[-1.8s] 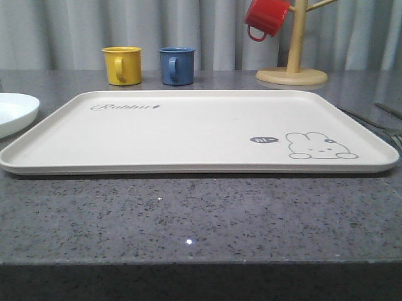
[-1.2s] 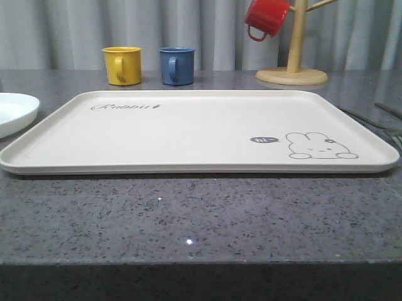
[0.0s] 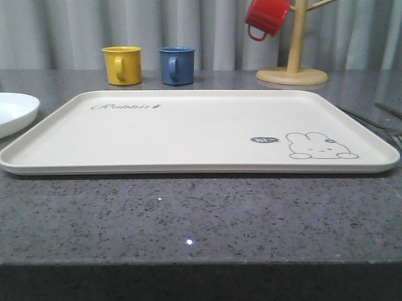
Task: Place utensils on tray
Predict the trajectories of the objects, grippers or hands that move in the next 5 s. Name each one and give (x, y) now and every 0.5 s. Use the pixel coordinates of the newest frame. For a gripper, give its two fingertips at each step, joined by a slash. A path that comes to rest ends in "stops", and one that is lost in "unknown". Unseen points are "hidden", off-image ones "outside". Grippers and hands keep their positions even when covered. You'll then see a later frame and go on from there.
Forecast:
white round plate: (14, 114) (14, 114) (14, 114) (14, 114) (8, 102) (106, 79) (125, 115) (125, 122) stops
robot's left gripper: outside outside outside outside outside (133, 36)/(133, 36) (156, 116)/(163, 123) outside outside outside outside

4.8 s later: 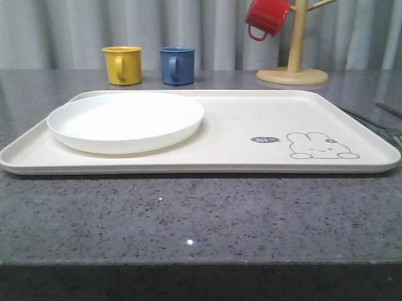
metal fork: (378, 127) (378, 127) (378, 127) (381, 118) (387, 104) (373, 85) (296, 69) (230, 124) (227, 133) stops
robot's right gripper: outside outside (394, 93)/outside (373, 117)/outside (382, 122)/(388, 122) outside (264, 56)/(270, 57) (227, 113)/(233, 113) (221, 114)/(238, 115) (295, 42)/(317, 42) outside

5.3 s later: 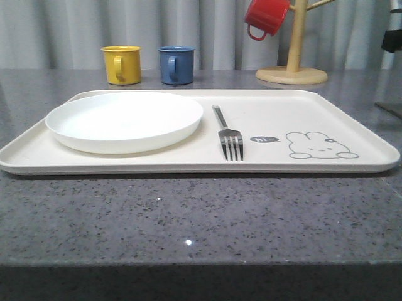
pair of metal chopsticks: (390, 110) (390, 110) (393, 95) (362, 82) (314, 114) (285, 134) stops
robot's right gripper: outside outside outside (359, 74)/(372, 75) (287, 118)/(298, 120) (280, 118)/(303, 121) outside outside outside outside outside

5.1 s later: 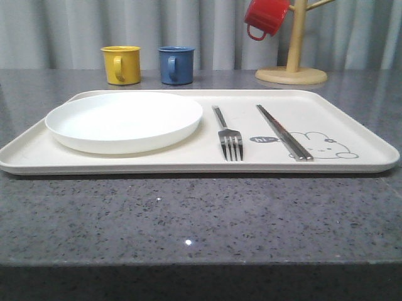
metal spoon: hidden (377, 58) (359, 93) (341, 128) (337, 135) stops
robot's right gripper: outside (376, 53)/(382, 53) (331, 102)/(337, 103) (324, 122)/(335, 123) (341, 3)/(365, 4) outside outside outside stops

